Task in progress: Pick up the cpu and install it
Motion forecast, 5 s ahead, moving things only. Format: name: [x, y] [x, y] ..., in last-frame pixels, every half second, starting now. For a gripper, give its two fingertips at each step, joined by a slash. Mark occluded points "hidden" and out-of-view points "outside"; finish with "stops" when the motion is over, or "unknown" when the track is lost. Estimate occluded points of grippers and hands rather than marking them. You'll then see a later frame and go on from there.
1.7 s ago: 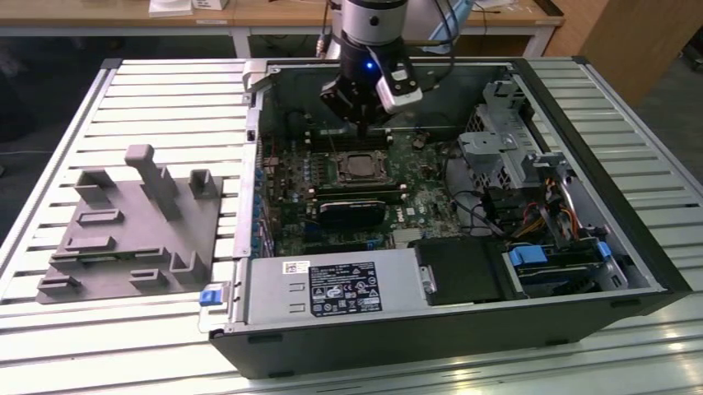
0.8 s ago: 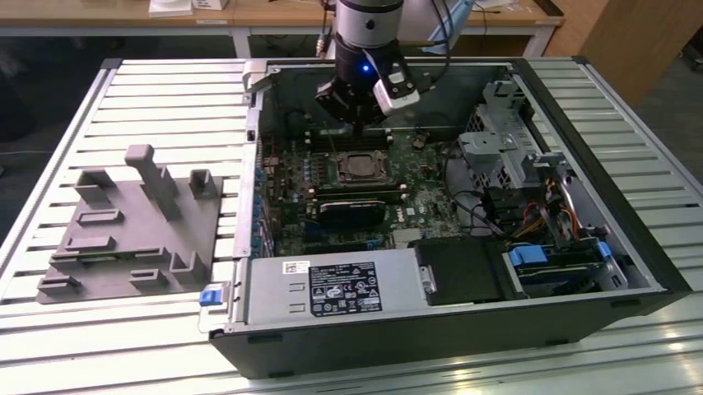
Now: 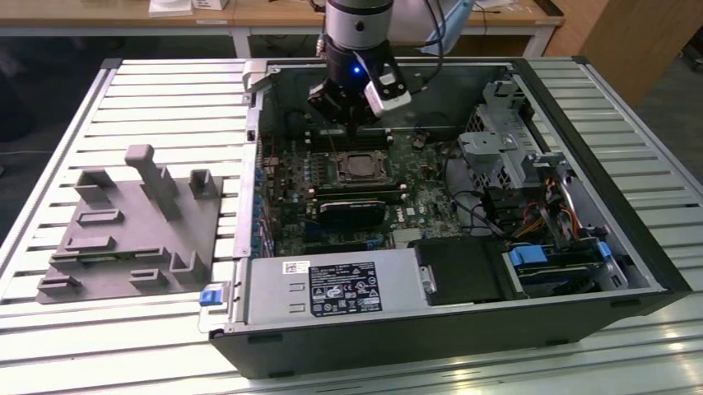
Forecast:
gripper: [350, 144]/[350, 144] [346, 145]/[346, 145] [341, 145]/[340, 145] [337, 146]/[336, 146] [331, 146]/[331, 146] [325, 146]/[325, 146] [322, 146]/[322, 146] [321, 144]/[320, 144] [320, 141]/[320, 141] stops

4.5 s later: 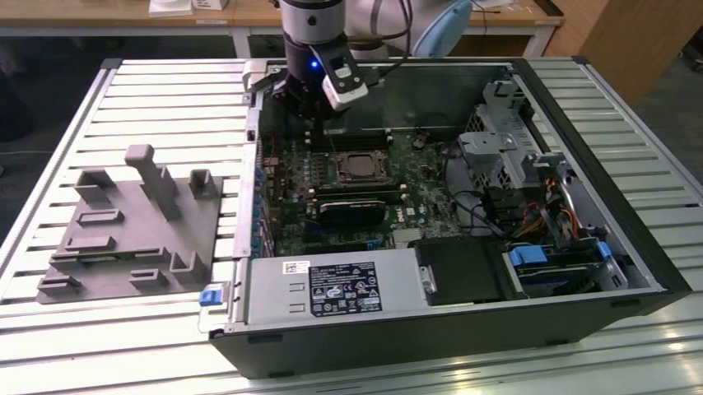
metal CPU socket lever: [332, 140] [332, 140] [332, 140] [333, 140] [335, 141] [341, 142] [347, 143] [352, 144] stops
gripper: [320, 139]/[320, 139] [320, 138]/[320, 138] [320, 137]/[320, 137] [321, 136]/[321, 136] [324, 136]/[324, 136] [331, 136]/[330, 136] [341, 135]/[341, 135] [346, 135]/[346, 135] stops

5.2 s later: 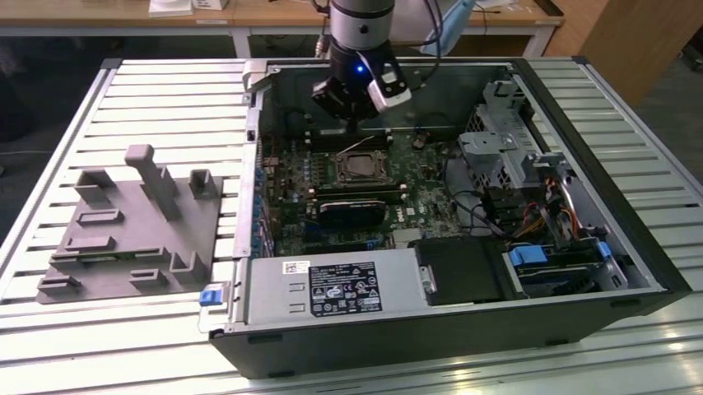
gripper: [352, 138]/[351, 138] [353, 138]/[353, 138] [354, 141]/[354, 141] [356, 142]/[355, 142] [358, 142]/[357, 142] [360, 142]/[359, 142] [362, 143]/[362, 143] [366, 145]/[366, 145] [367, 147]/[366, 147] stops

